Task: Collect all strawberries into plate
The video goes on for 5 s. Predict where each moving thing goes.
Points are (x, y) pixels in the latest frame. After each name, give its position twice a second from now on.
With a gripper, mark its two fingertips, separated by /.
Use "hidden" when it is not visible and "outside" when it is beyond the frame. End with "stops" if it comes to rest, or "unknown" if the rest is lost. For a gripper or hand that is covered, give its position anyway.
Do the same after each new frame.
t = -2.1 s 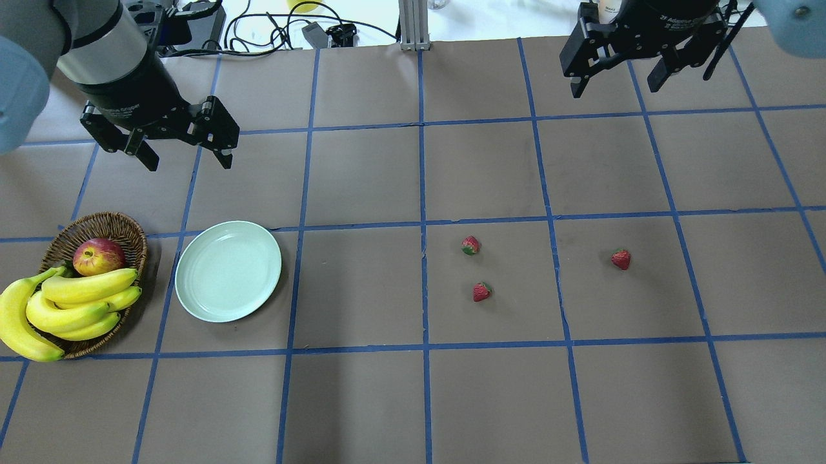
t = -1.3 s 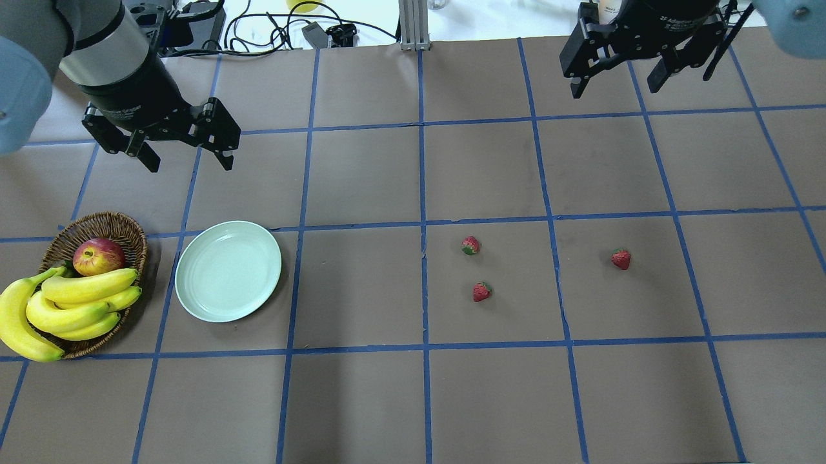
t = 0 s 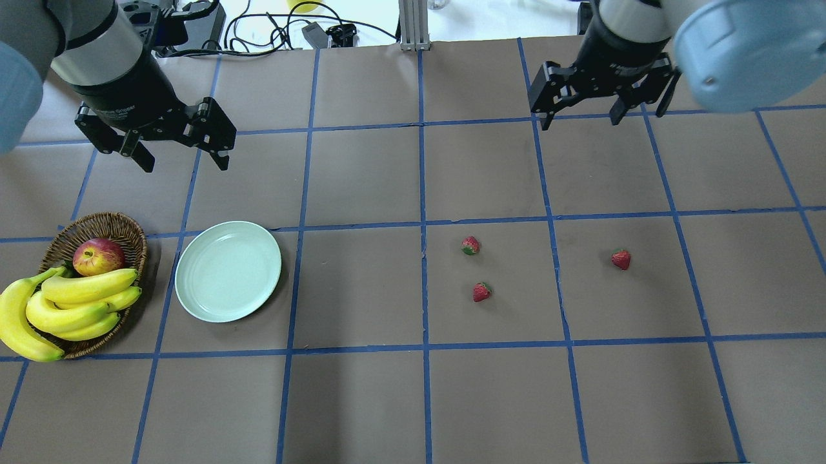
red strawberry: (471, 245) (471, 245) (471, 245) (471, 245) (473, 246) (473, 243) (453, 244) (411, 257) (369, 270) (353, 275) (354, 275)
robot's right gripper: (528, 133)/(589, 128) (481, 183)/(532, 182) (453, 215)/(500, 218) (455, 232)/(493, 236) (461, 244)/(491, 248) (467, 244)/(483, 246) (437, 236)/(453, 237) (357, 262)/(374, 262) (353, 274)/(371, 274) (348, 263)/(395, 262) (445, 230)/(493, 235)

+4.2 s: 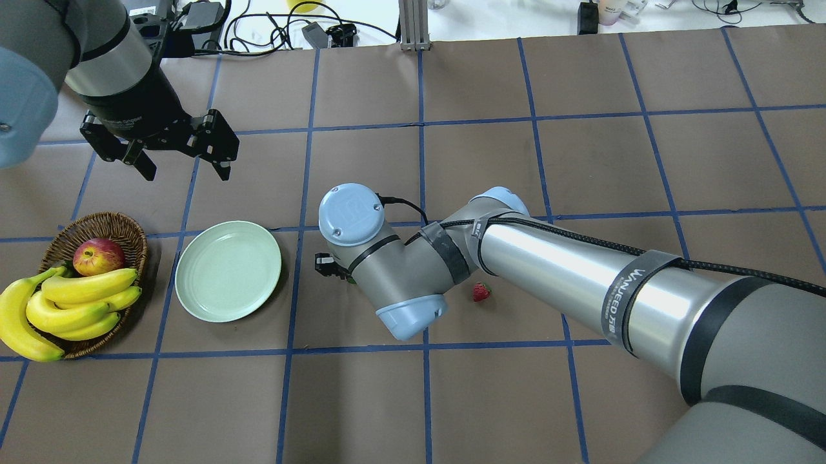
red strawberry: (481, 291) (481, 291) (481, 291) (481, 291) (481, 291) (481, 291) (478, 293) (475, 294) (475, 294) (438, 279) (391, 281)
robot's right gripper: (347, 273)/(376, 272) (380, 247)/(428, 246) (473, 234)/(520, 243) (484, 256)/(528, 273) (461, 265)/(505, 283) (459, 274)/(496, 285) (465, 281)/(492, 288) (467, 284)/(490, 290) (468, 285)/(484, 289) (404, 265)/(421, 268) (371, 275)/(387, 277)

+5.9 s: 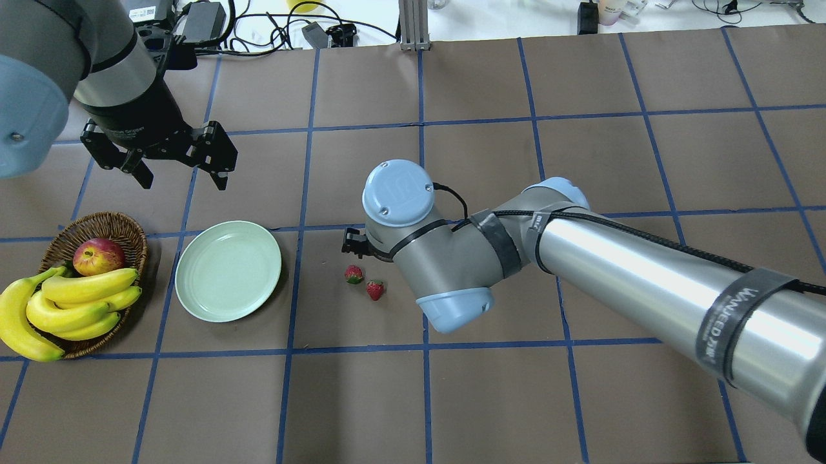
red strawberry: hidden (621, 259) (621, 259) (621, 259) (621, 259) (621, 259) (622, 260) (581, 235) hidden hidden hidden
robot's right gripper: (365, 253)/(413, 260) (461, 207)/(511, 212) (578, 209)/(629, 208) (601, 248)/(646, 246) (601, 260)/(644, 257) (601, 266)/(639, 263) (612, 263)/(627, 261) (564, 239)/(579, 237) (447, 237)/(463, 239) (392, 252)/(407, 255) (390, 260)/(406, 263)

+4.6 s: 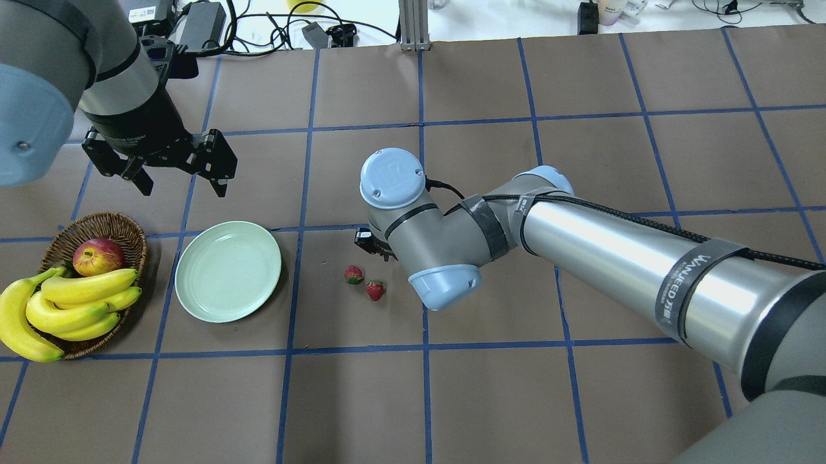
red strawberry: (355, 275) (355, 275) (355, 275) (355, 275) (355, 275) (355, 275) (355, 275) (355, 275) (348, 271) (318, 228) (231, 224)
robot's left gripper: (154, 191)/(222, 192) (155, 188)/(223, 188) (158, 189)/(225, 188) (219, 195)/(275, 189) (289, 229)/(338, 216) (318, 259)/(364, 245) (326, 277)/(365, 263) (332, 281)/(363, 269) (340, 275)/(355, 269) (302, 224)/(318, 219) (219, 223)/(236, 221)
robot's right gripper: (391, 255)/(405, 257) (390, 259)/(406, 262) (386, 247)/(434, 251) (487, 191)/(541, 191) (536, 125)/(599, 125) (547, 108)/(614, 108) (558, 122)/(627, 123) (578, 119)/(647, 116) stops

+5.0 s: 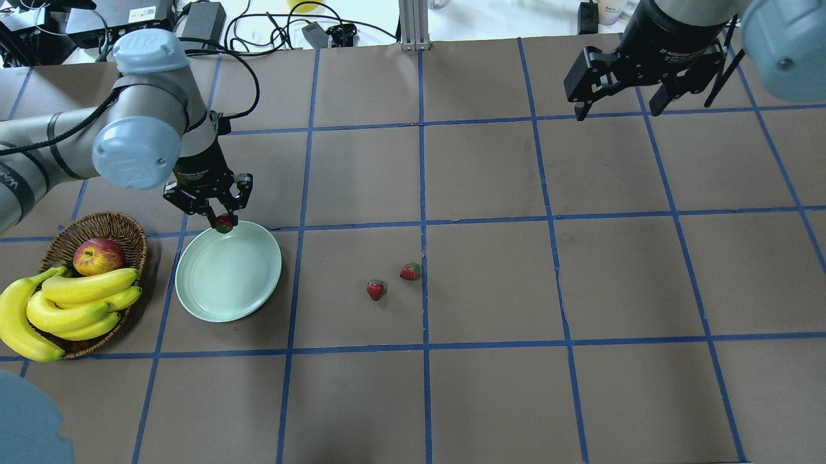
red strawberry: (225, 224) (208, 252) (201, 277) (204, 289) (208, 298) (212, 304) stops
red strawberry: (374, 290) (374, 290) (374, 290) (374, 290) (374, 290) (374, 290) (374, 290) (359, 286) (307, 270) (255, 255) (220, 257)
robot's left gripper: (215, 226)/(233, 224) (199, 257)/(216, 254) (192, 250)/(228, 244) (240, 224)/(288, 215) (329, 245)/(375, 236) (355, 276)/(401, 271) (353, 287)/(397, 285) (367, 282)/(382, 282) (307, 235)/(323, 234) (231, 234)/(246, 233) (214, 251)/(240, 249)

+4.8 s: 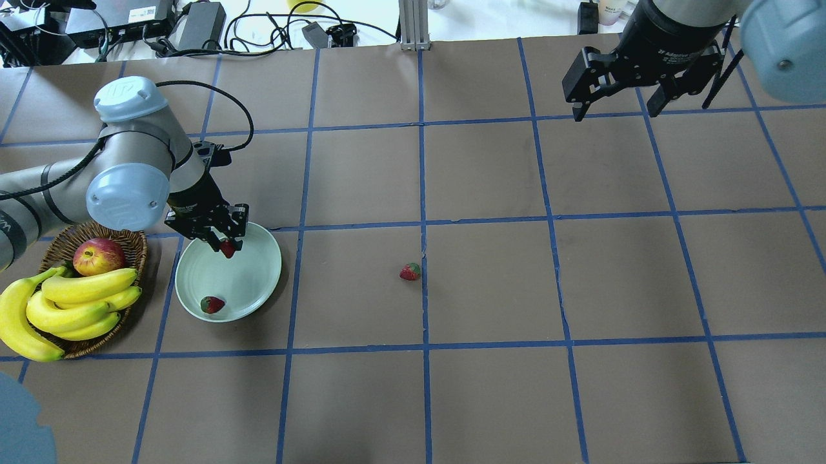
red strawberry: (228, 247) (211, 268) (195, 287) stops
red strawberry: (410, 272) (410, 272) (410, 272) (410, 272) (410, 272) (410, 272) (408, 266) (391, 245) (314, 211) (259, 219) (242, 231)
robot's left gripper: (221, 248)/(238, 246) (211, 241)/(252, 237) (276, 227)/(321, 217) (355, 240)/(400, 224) (371, 266)/(414, 246) (381, 276)/(421, 257) (399, 277)/(419, 267) (391, 253)/(408, 244) (306, 210)/(325, 203) (239, 228)/(259, 223) (222, 248)/(256, 241)

